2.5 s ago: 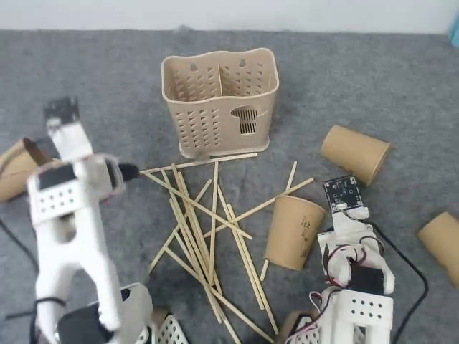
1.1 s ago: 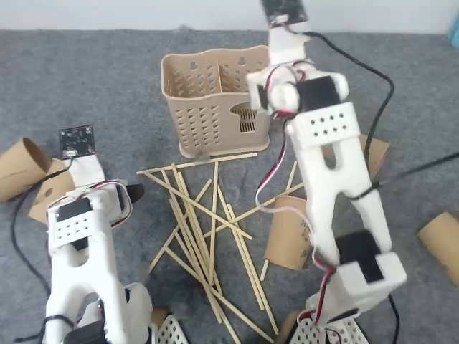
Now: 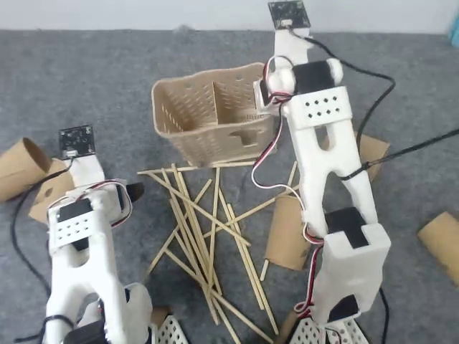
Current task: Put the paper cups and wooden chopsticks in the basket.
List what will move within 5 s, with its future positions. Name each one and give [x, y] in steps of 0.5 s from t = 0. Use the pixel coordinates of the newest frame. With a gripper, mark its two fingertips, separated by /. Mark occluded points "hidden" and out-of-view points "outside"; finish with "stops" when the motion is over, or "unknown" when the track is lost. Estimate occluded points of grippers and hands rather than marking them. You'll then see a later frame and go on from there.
beige plastic basket: [216, 114] [220, 118] [223, 120] stops
brown paper cup: [356, 154] [356, 154] [356, 154] hidden [356, 154] [356, 154] [365, 150] [380, 148] [369, 181] [375, 185] [348, 197]
right gripper: [270, 97]/[277, 96] [274, 103]/[282, 103] [275, 106]/[291, 102] [306, 135]/[329, 129] [359, 169]/[385, 168] [370, 166]/[395, 169] [374, 162]/[391, 165] [380, 168]/[387, 169] [384, 194]/[390, 193] [394, 200]/[401, 197] [366, 212]/[374, 207]

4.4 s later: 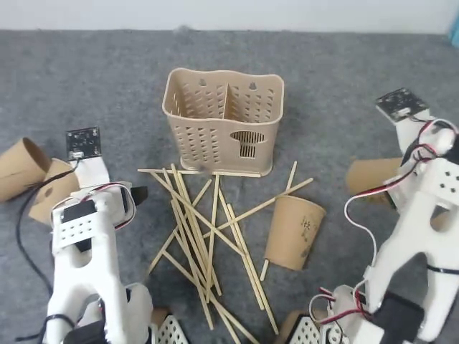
brown paper cup: [380, 181] [353, 199] [331, 187] [334, 186] [334, 186] [334, 185] [335, 185] [340, 170] [338, 103] [293, 88] [249, 89]
right gripper: [399, 197]/[405, 194] [374, 213]/[382, 208] [331, 210]/[341, 204] [347, 161]/[369, 156] [353, 181]/[377, 182] [350, 189]/[370, 189] [354, 189]/[364, 190] [360, 172]/[367, 173] [362, 107]/[368, 108] [320, 91]/[326, 91] [277, 91]/[284, 89]

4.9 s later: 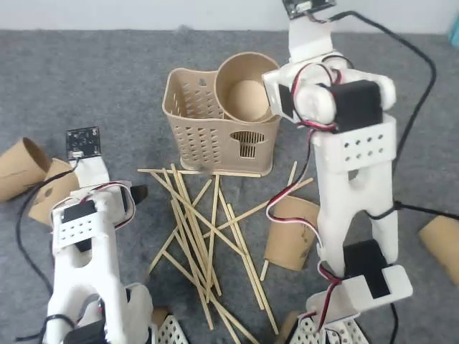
brown paper cup: [249, 88] [248, 90] [252, 105] stops
brown paper cup: [293, 232] [293, 232] [293, 232] [293, 232] [293, 232] [296, 229] [291, 234] [287, 240] [294, 237] [369, 233] [382, 224]
right gripper: [278, 90]/[284, 88] [273, 95]/[285, 92] [290, 115]/[316, 107] [298, 201]/[321, 186] [303, 215]/[324, 197] [309, 211]/[317, 203] [307, 220]/[315, 212] [306, 229]/[313, 221] [313, 233]/[318, 226] [380, 226]/[387, 219] [393, 219]/[400, 211]

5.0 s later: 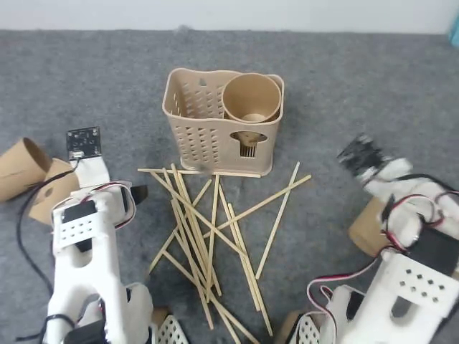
brown paper cup: [382, 224] [375, 227] [369, 230] [355, 241] [345, 250] [344, 252] [344, 252] [343, 244] [319, 196] [290, 138] [269, 104]
right gripper: [393, 219]/[400, 211] [390, 213]/[400, 207] [387, 208]/[399, 202] [365, 226]/[380, 220] [352, 234]/[371, 226] [354, 240]/[371, 234] [355, 258]/[368, 254] [361, 252]/[369, 249] [339, 193]/[347, 190] [310, 122]/[318, 119] [289, 88]/[297, 85]

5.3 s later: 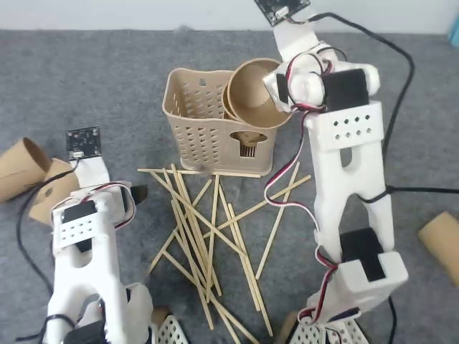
right gripper: [280, 83]/[287, 80] [282, 77]/[300, 71] [312, 74]/[336, 71] [353, 146]/[378, 145] [307, 126]/[325, 124] [261, 106]/[272, 103] [246, 98]/[254, 96] [253, 100]/[261, 98] [258, 101]/[266, 99] [271, 109]/[278, 96] [339, 151]/[354, 148]

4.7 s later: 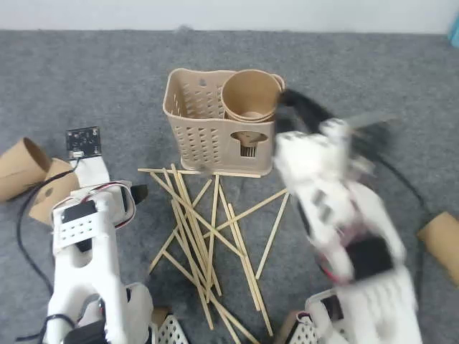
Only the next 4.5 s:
brown paper cup: [446, 247] [446, 247] [446, 247] [446, 247] [446, 247] [453, 228] [456, 208] [408, 211] [367, 228] [382, 236]
right gripper: [279, 115]/[285, 95] [379, 176]/[400, 183] [439, 247]/[456, 262] [442, 251]/[457, 268] [444, 254]/[457, 275] [446, 239]/[456, 249] [451, 212]/[458, 218] [415, 212]/[423, 214] [381, 223]/[393, 221] [382, 222]/[403, 221]

